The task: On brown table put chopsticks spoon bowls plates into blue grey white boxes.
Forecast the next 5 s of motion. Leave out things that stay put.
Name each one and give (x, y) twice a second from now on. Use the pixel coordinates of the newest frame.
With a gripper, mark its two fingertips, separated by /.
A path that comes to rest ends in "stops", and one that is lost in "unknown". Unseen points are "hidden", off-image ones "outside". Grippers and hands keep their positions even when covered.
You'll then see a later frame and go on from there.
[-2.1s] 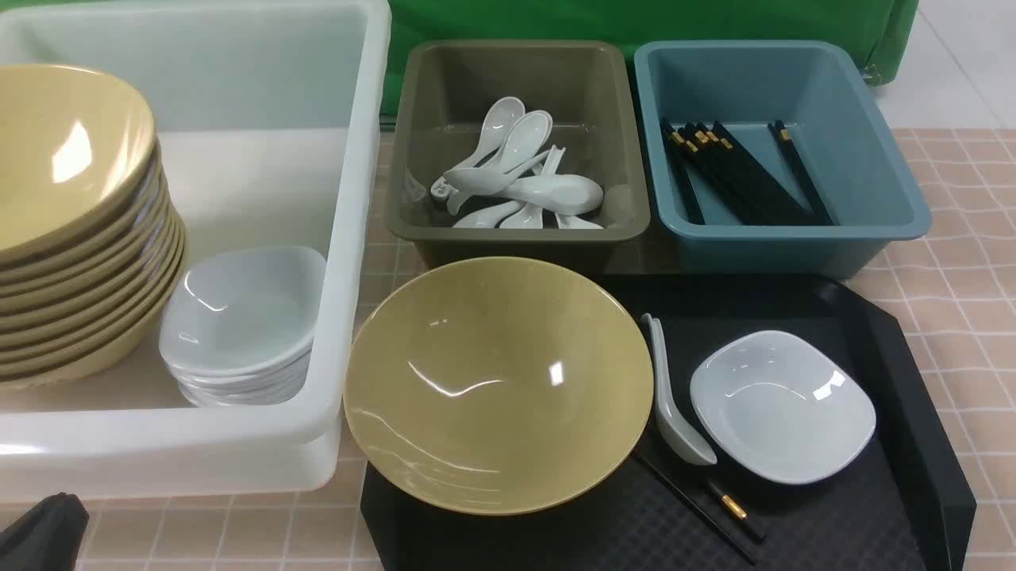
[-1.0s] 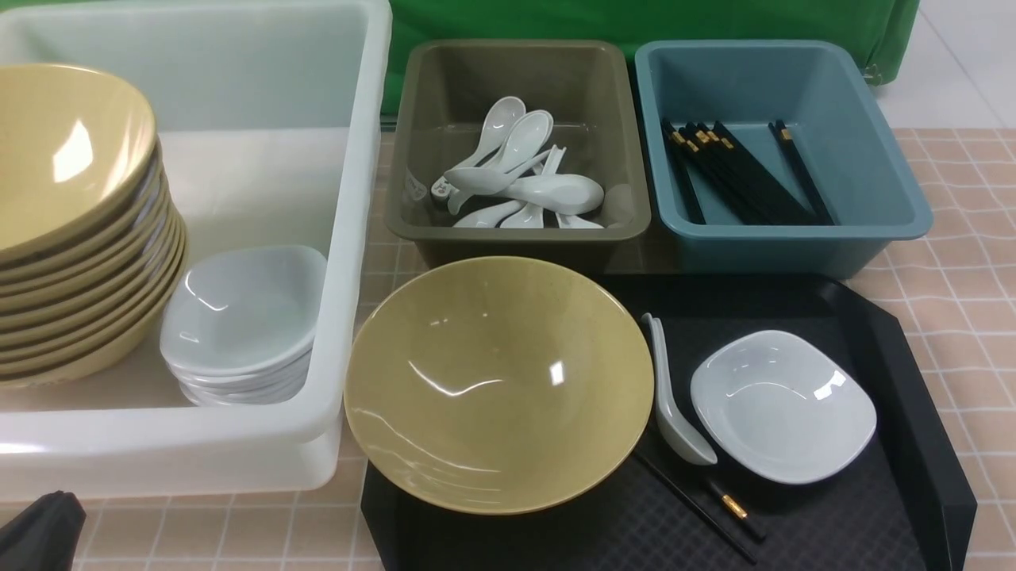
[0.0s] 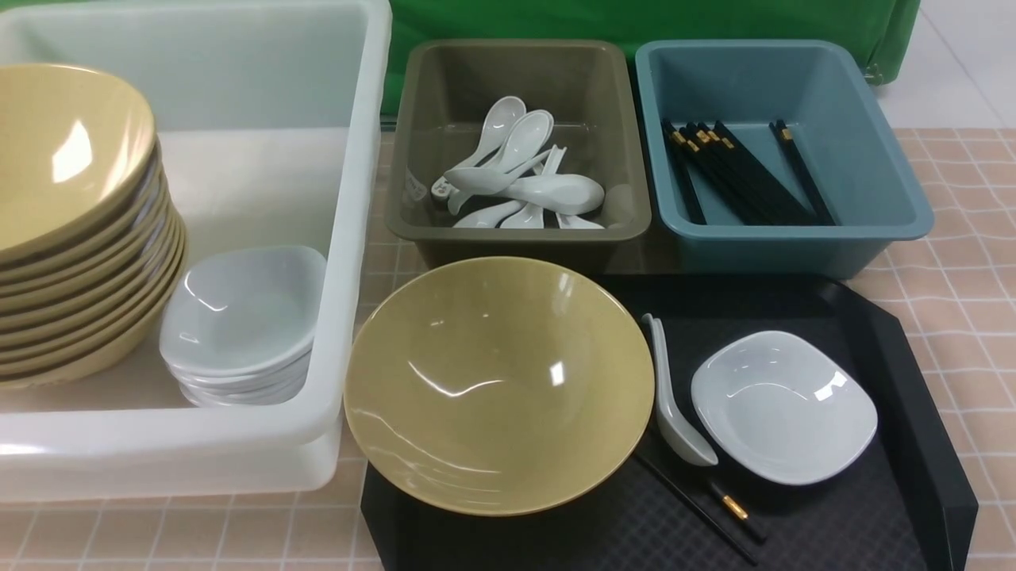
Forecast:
large yellow bowl: (498, 385) (498, 385) (498, 385) (511, 387) (537, 389) (537, 350) (508, 253) (478, 156) (294, 108) (44, 129) (44, 143)
black chopstick with gold band: (645, 462) (645, 462) (645, 462) (645, 462) (645, 459) (647, 454) (653, 451) (659, 449) stops
robot's left gripper: outside outside (332, 222)/(334, 222) (546, 366)/(547, 368) (672, 382)/(673, 383) (448, 261)/(483, 283) (456, 348)/(493, 370) (477, 243)/(479, 244) outside outside outside
robot's right gripper: outside outside outside (947, 431)/(952, 428) (945, 425)/(952, 422) (945, 423)/(952, 420) stops

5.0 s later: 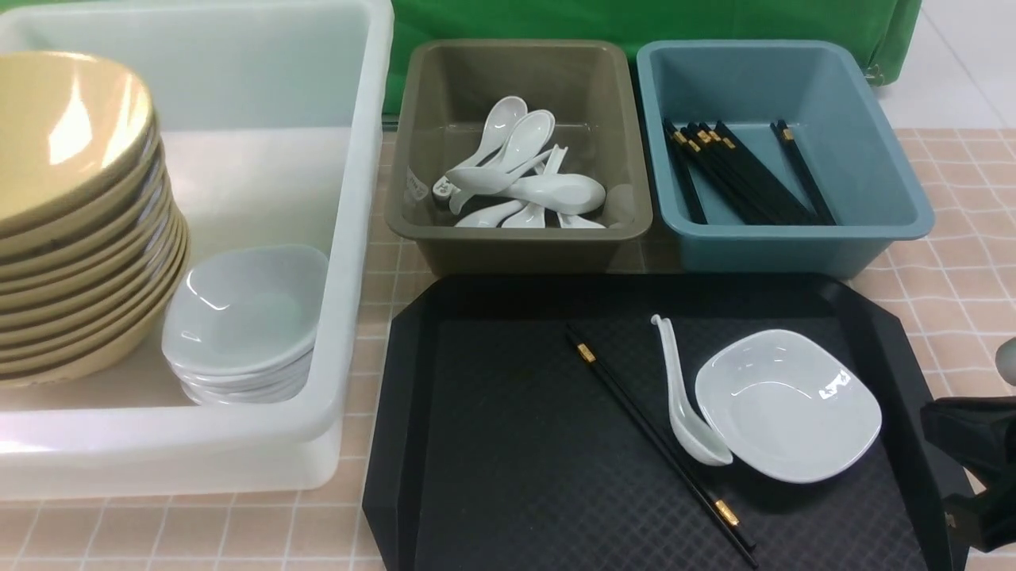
small white dish: (787, 406) (787, 406) (787, 406) (783, 403) (725, 338) (464, 136) (244, 310) stops
white soup spoon: (686, 403) (686, 403) (686, 403) (688, 404) (688, 405) (678, 401) (678, 401) (678, 401) (667, 387) (615, 316) (563, 245)
robot's left gripper: outside (3, 78)/(4, 78) (196, 338)/(196, 338) outside outside outside stops
robot's right gripper: (941, 421)/(956, 415) (926, 454)/(942, 448) (856, 388)/(908, 364) (815, 393)/(862, 380) (845, 327)/(854, 324) (482, 85)/(490, 86) (306, 242)/(350, 235) (548, 110)/(595, 83) (684, 366)/(728, 357) (648, 377)/(659, 372) (574, 31)/(588, 26)

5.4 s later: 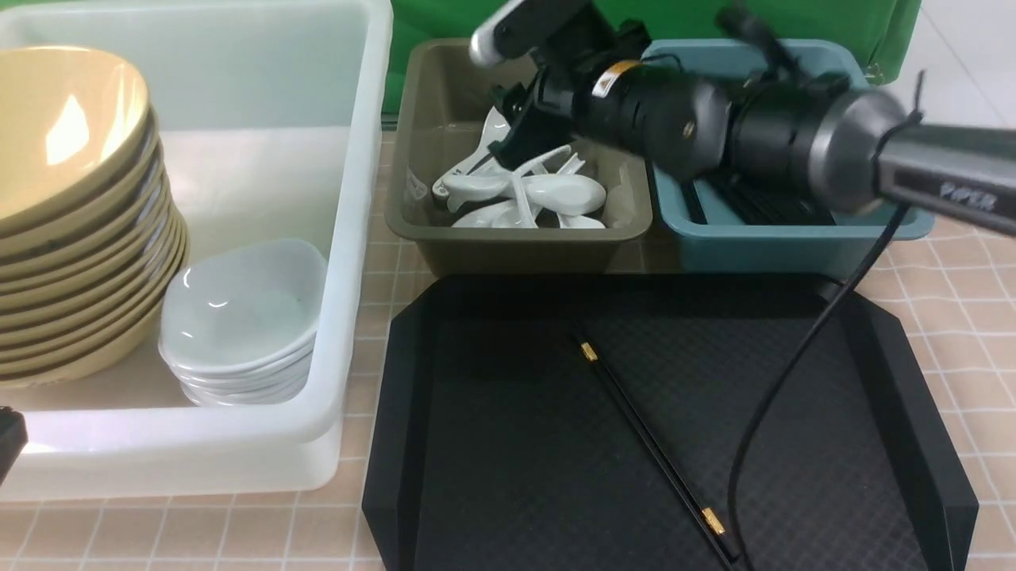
black chopstick with gold band: (652, 450) (652, 450) (619, 455) (619, 455) (645, 456) (662, 440) (670, 437) (676, 438) (674, 441) (674, 415) (703, 175)
black chopstick with gold band: (657, 443) (657, 443) (675, 419) (675, 419) (675, 419) (670, 417) (670, 418) (678, 414) (686, 406) stops
robot's right gripper: (509, 97)/(553, 61) (657, 405)/(702, 373) (652, 469)/(693, 439) (605, 455)/(646, 426) (598, 466)/(629, 423) (655, 447)/(690, 414) (653, 442)/(666, 429) (670, 352)/(673, 349) (659, 433)/(681, 411) (647, 427)/(652, 421) (718, 12)/(731, 5)

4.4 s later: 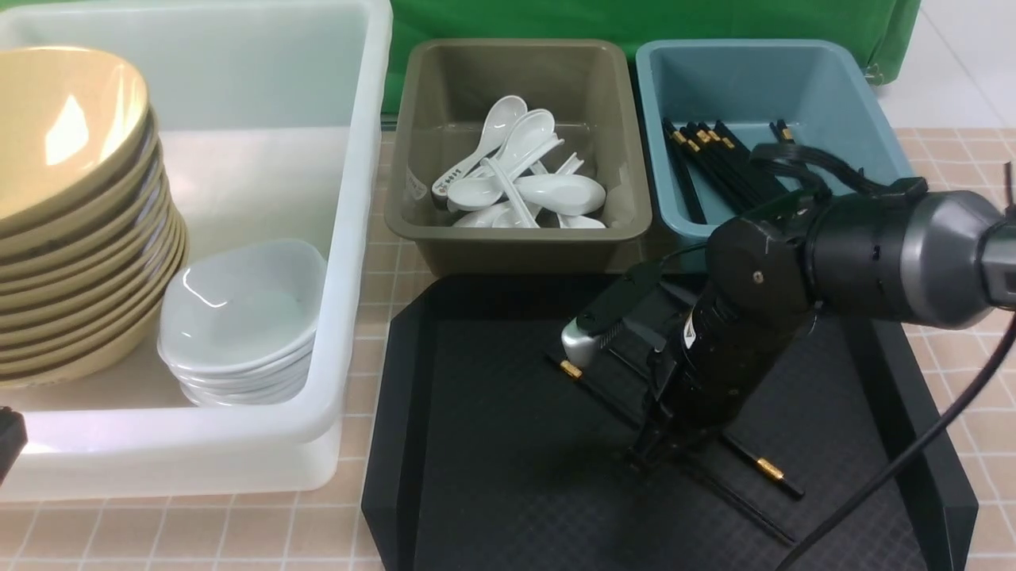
black chopstick with gold band: (670, 447) (699, 207) (790, 151) (811, 171) stops
black chopstick with gold band: (686, 406) (686, 406) (686, 406) (686, 406) (683, 291) (710, 127) (751, 175) (757, 186) stops
robot's right gripper: (651, 444)/(656, 439) (697, 23)/(707, 18) (739, 186)/(779, 168) (691, 441)/(715, 416) (671, 365)/(677, 358) (738, 36)/(767, 22) outside outside (1004, 474)/(1011, 470) outside outside

